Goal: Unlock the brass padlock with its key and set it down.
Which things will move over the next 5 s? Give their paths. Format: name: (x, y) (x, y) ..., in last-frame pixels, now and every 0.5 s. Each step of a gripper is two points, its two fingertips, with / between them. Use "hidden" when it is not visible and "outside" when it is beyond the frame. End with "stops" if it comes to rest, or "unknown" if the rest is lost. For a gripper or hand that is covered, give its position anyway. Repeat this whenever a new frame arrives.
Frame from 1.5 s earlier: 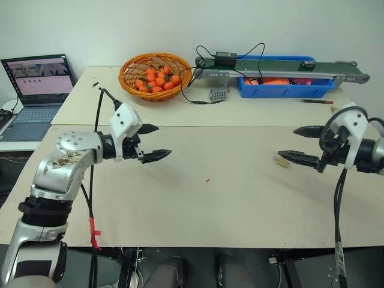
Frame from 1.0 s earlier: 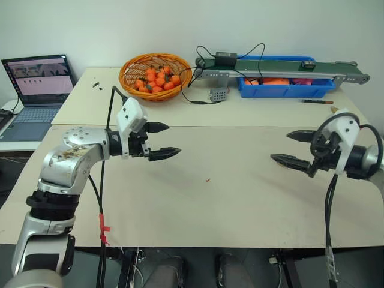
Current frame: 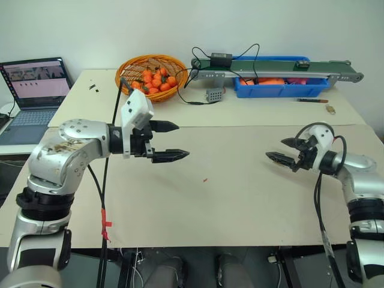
brass padlock: (280, 161) (280, 160) (280, 160) (276, 153) (260, 145) (235, 152) (223, 154) (220, 150) (220, 146) (220, 143) (221, 139)
small silver key: hidden hidden (273, 155) (268, 149) (251, 143) (225, 150) (212, 152) (209, 148) (208, 144) (208, 142) (210, 137)
left gripper: (179, 128)/(190, 153) (176, 125)/(188, 150) (173, 122)/(187, 147) (170, 124)/(183, 147) (168, 133)/(181, 153) (169, 147)/(182, 163) (181, 147)/(193, 159) (190, 142)/(203, 151) (202, 140)/(213, 146) (205, 137)/(211, 140) (209, 136)/(214, 138)
right gripper: (281, 141)/(265, 154) (281, 147)/(269, 157) (280, 154)/(273, 160) (275, 150)/(270, 155) (258, 141)/(254, 149) (233, 147)/(230, 157) (220, 148)/(218, 159) (217, 145)/(215, 156) (217, 140)/(214, 152) (217, 138)/(214, 149) (218, 132)/(215, 145)

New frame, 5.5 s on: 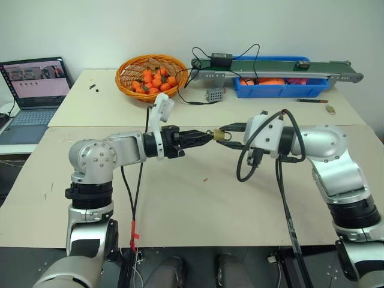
left gripper: (209, 135)/(214, 137) (209, 133)/(211, 133) (209, 133)/(211, 133) (208, 134)/(210, 136) (209, 131)/(213, 129) (209, 127)/(216, 122) (214, 131)/(223, 128) (214, 130)/(223, 127) (212, 130)/(218, 127) (214, 130)/(219, 127) (217, 131)/(220, 129)

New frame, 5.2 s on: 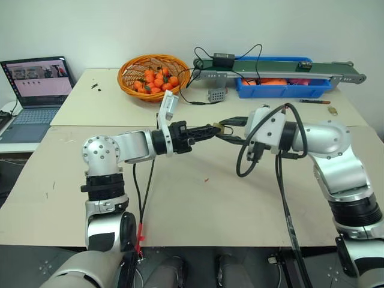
brass padlock: (222, 129) (222, 127) (220, 128) (218, 131) (218, 135) (220, 135) (219, 133) (220, 133) (221, 133) (217, 135) (210, 142)
small silver key: (209, 126) (210, 125) (207, 125) (205, 127) (206, 132) (208, 132) (207, 131) (208, 132) (208, 133) (204, 134) (199, 138)
left gripper: (218, 131)/(221, 129) (218, 130)/(221, 128) (216, 130)/(219, 128) (214, 132)/(217, 131) (214, 137)/(217, 135) (216, 137)/(219, 136) (216, 136)/(219, 134) (216, 137)/(219, 135) (217, 137)/(220, 136) (213, 139)/(216, 137) (206, 146)/(209, 144)
right gripper: (218, 123)/(215, 135) (223, 121)/(217, 142) (239, 125)/(229, 148) (242, 135)/(235, 150) (232, 143)/(230, 144) (228, 137)/(226, 139) (228, 132)/(227, 134) (233, 129)/(231, 131) (233, 127)/(231, 129) (246, 121)/(245, 123) (265, 114)/(263, 115)

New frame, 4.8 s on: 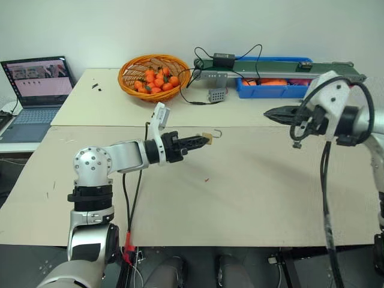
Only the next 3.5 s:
brass padlock: (211, 137) (210, 152) (208, 168) (208, 175) stops
small silver key: (199, 136) hidden hidden hidden (195, 175) stops
left gripper: (206, 141)/(209, 139) (206, 155)/(209, 154) (206, 171)/(208, 170) (206, 177)/(209, 176) (200, 175)/(204, 173) (167, 156)/(175, 161) (160, 131)/(173, 152) (171, 136)/(182, 162)
right gripper: (265, 113)/(263, 115) (258, 116)/(256, 118) (246, 119)/(244, 121) (246, 117)/(244, 119) (244, 115)/(243, 117) (248, 127)/(246, 129) (254, 144)/(250, 155) (253, 143)/(246, 171)

